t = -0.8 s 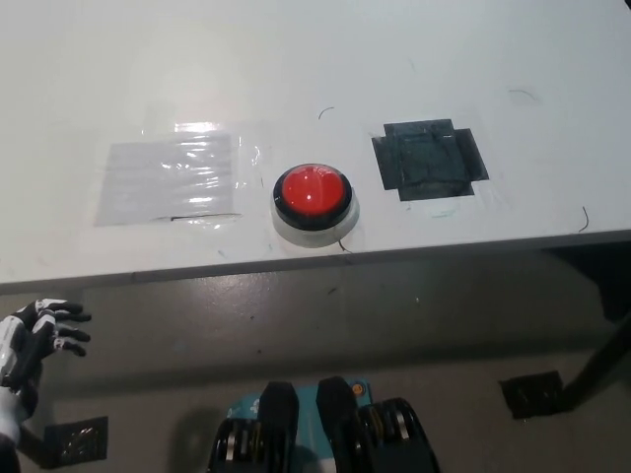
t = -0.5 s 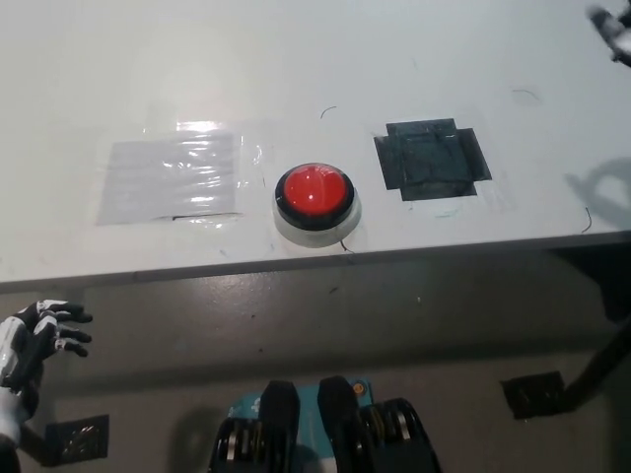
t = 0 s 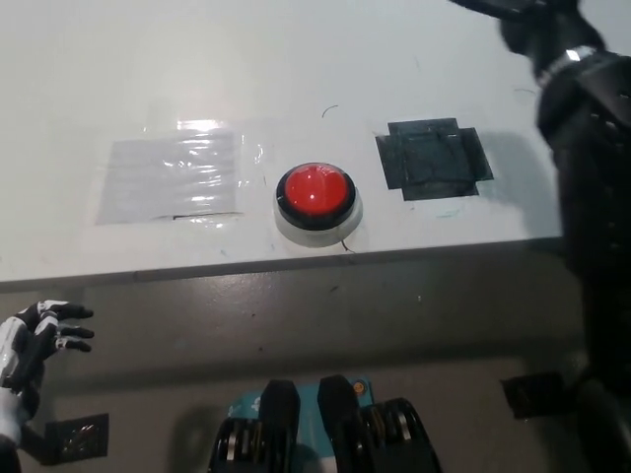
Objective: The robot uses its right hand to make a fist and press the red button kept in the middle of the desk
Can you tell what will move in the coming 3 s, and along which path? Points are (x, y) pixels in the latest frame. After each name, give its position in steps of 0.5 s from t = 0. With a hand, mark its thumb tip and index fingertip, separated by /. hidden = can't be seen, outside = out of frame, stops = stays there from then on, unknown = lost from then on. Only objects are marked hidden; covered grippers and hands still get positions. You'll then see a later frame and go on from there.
left robot hand: (93, 313)/(84, 308) (93, 316)/(84, 309) (96, 311)/(87, 307) (100, 294)/(90, 293) (102, 285)/(92, 282) (103, 278)/(93, 274) (103, 277)/(93, 274)
right robot hand: outside (264, 0)/(292, 0) (240, 104)/(262, 95) (261, 165)/(289, 168) (270, 184)/(294, 175) (277, 200)/(298, 181) (277, 200)/(298, 181)

